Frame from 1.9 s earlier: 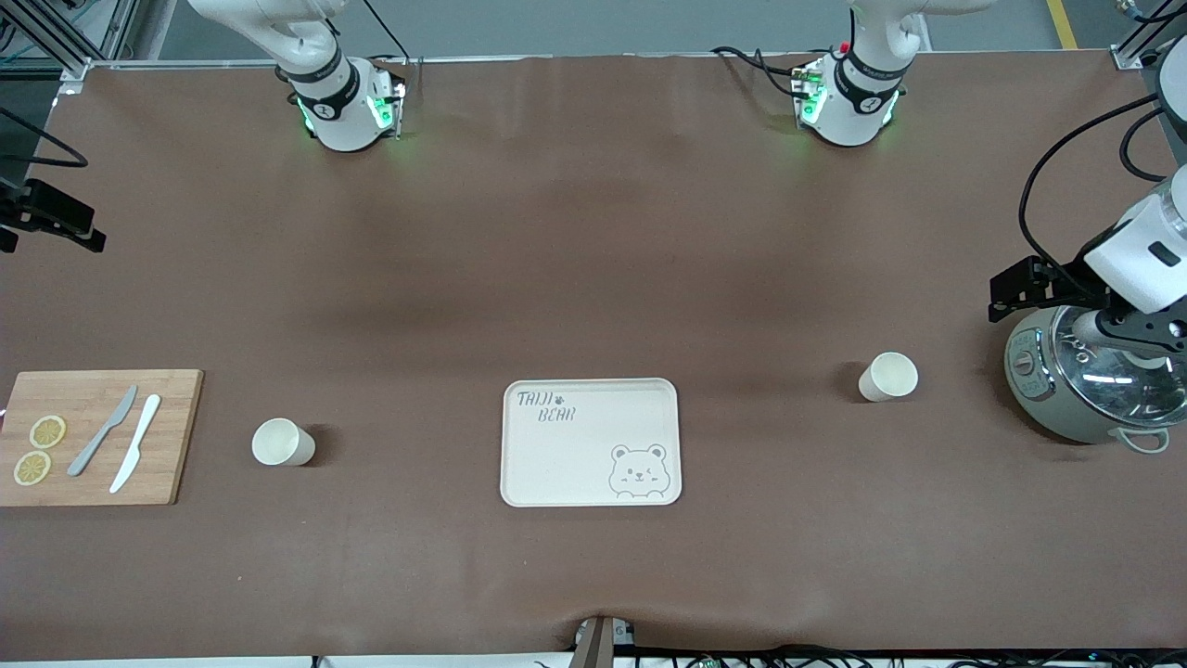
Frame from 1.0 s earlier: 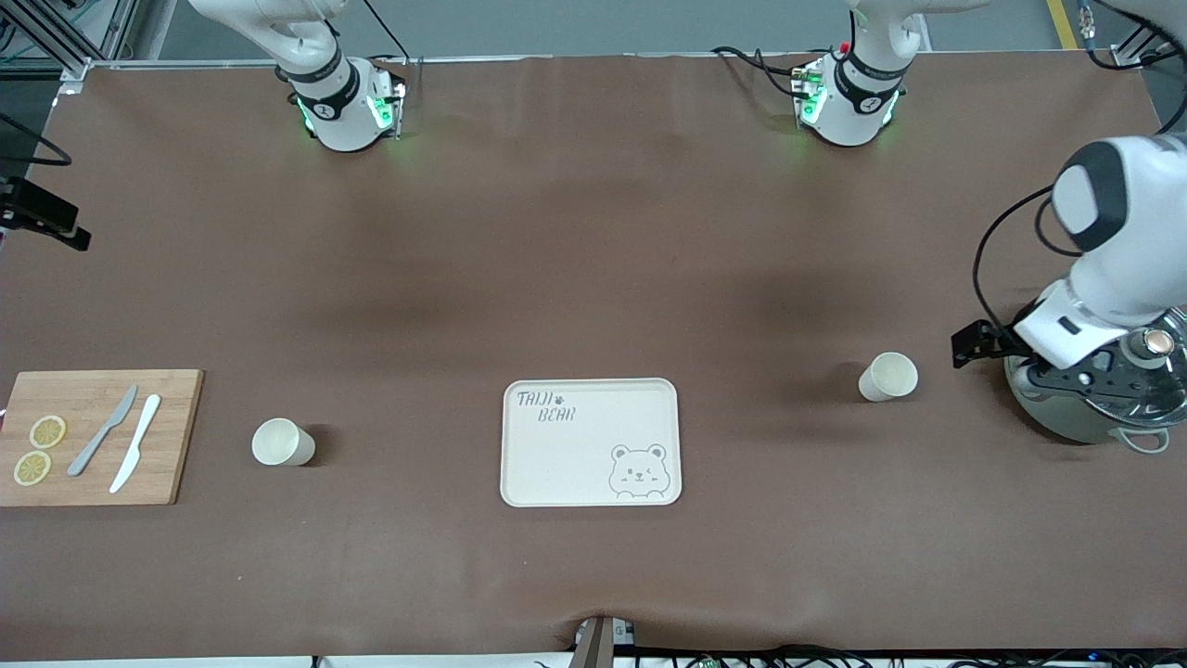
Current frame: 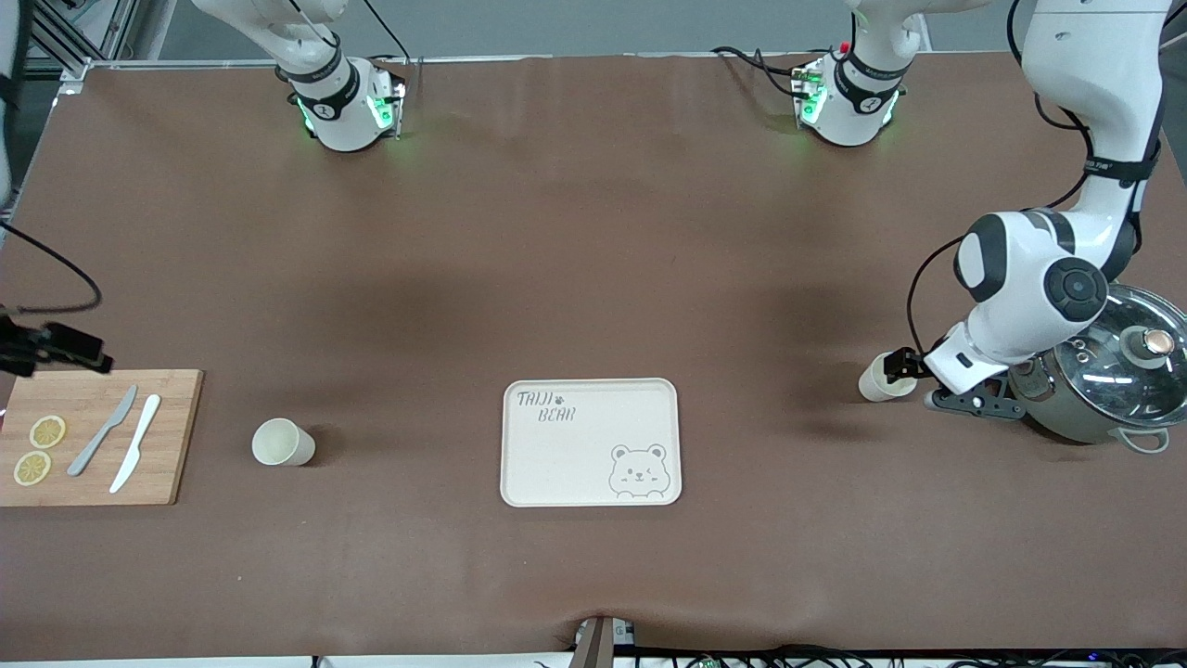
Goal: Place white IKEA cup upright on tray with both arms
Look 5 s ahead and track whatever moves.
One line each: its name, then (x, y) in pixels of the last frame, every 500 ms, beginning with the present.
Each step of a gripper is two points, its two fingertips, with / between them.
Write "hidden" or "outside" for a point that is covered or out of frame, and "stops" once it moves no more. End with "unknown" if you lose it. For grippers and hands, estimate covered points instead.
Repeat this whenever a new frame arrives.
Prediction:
white cup: (888, 377) (888, 377) (888, 377) (883, 378) (878, 380) (877, 388) (796, 424) (711, 439) (641, 415) (627, 407) (626, 404)
robot's left gripper: (891, 380)/(943, 388) (886, 378)/(937, 386) (882, 374)/(932, 381) (874, 375)/(921, 382) (878, 389)/(892, 391) (884, 397)/(886, 397) (813, 435)/(816, 435) (727, 446)/(729, 445) (649, 414)/(651, 413) (637, 406)/(639, 405) (634, 409)/(643, 405)
robot's right gripper: (34, 368)/(105, 364) (111, 421)/(172, 417) (141, 443)/(198, 440) (181, 448)/(233, 446) (204, 441)/(253, 439) (214, 439)/(262, 437) (235, 441)/(282, 438) (242, 440)/(288, 438) (247, 440)/(286, 438) (265, 440)/(275, 439) (278, 440)/(280, 440)

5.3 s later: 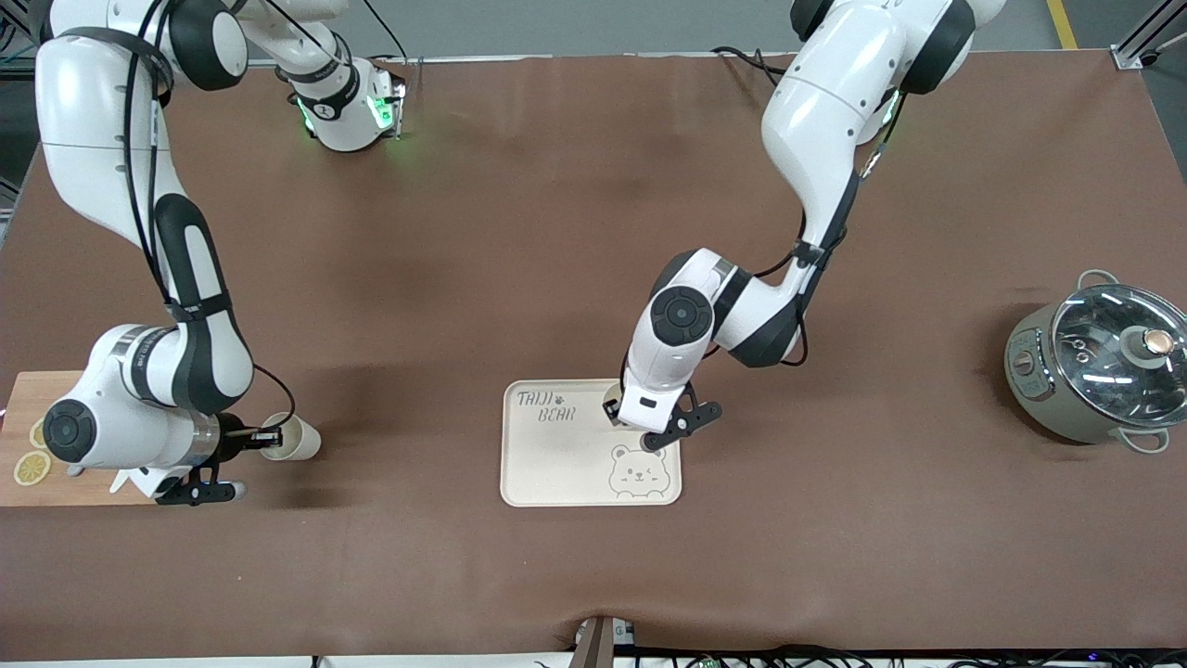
white cup: (289, 438) (357, 428) (424, 420) (488, 421) (519, 429) (547, 425) stops
robot's left gripper: (622, 418)/(649, 405) (639, 413)/(688, 386) (863, 409)/(926, 390) (1014, 383)/(1086, 388) (987, 321)/(1060, 329) (935, 301)/(1009, 308) (969, 313)/(1043, 318) (983, 316)/(1058, 320) stops
robot's right gripper: (276, 440)/(278, 440) (322, 427)/(324, 428) (414, 411)/(416, 412) (476, 416)/(478, 418) (507, 427)/(509, 428) (534, 423)/(535, 424) (539, 421)/(541, 422) (531, 419)/(545, 426) (506, 416)/(551, 435) (466, 371)/(521, 391) (332, 287)/(399, 302)

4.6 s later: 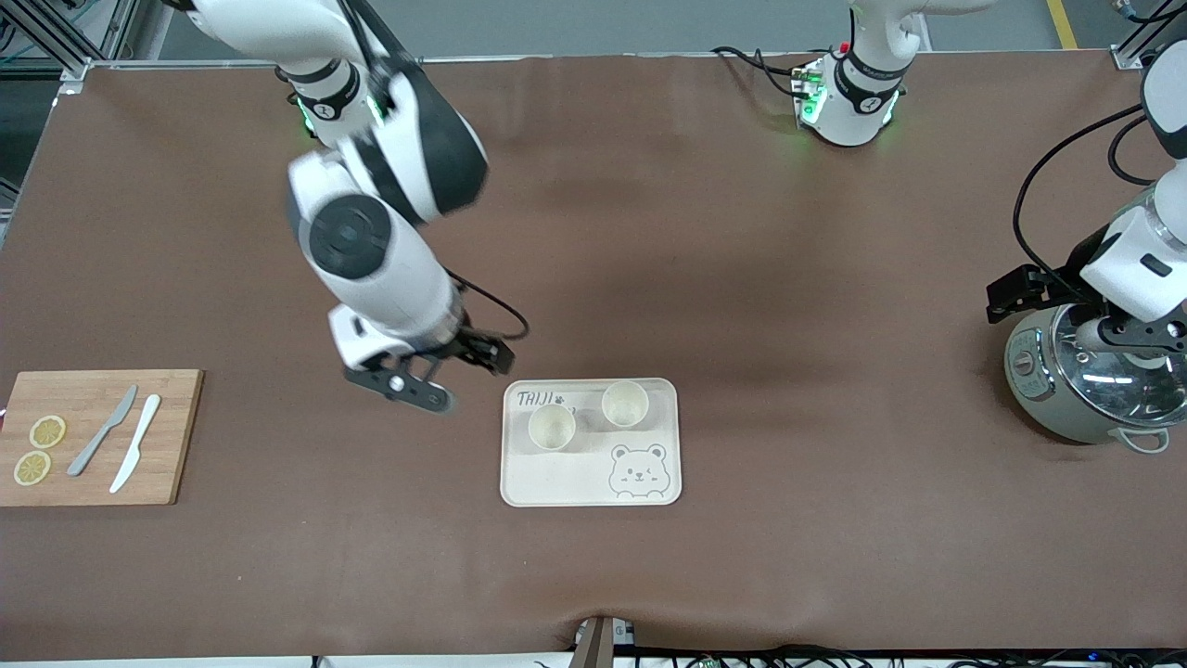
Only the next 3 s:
robot's left gripper: (992, 318)/(1067, 320) (990, 318)/(1064, 320) (995, 318)/(1070, 320) (991, 319)/(1066, 321) (985, 321)/(1059, 323) (942, 311)/(1014, 322) (935, 309)/(1009, 322)
robot's right gripper: (436, 346)/(495, 365) (285, 272)/(354, 284) (113, 254)/(185, 254) (100, 257)/(173, 255) (68, 258)/(142, 258) (55, 262)/(131, 263) (41, 277)/(118, 278)

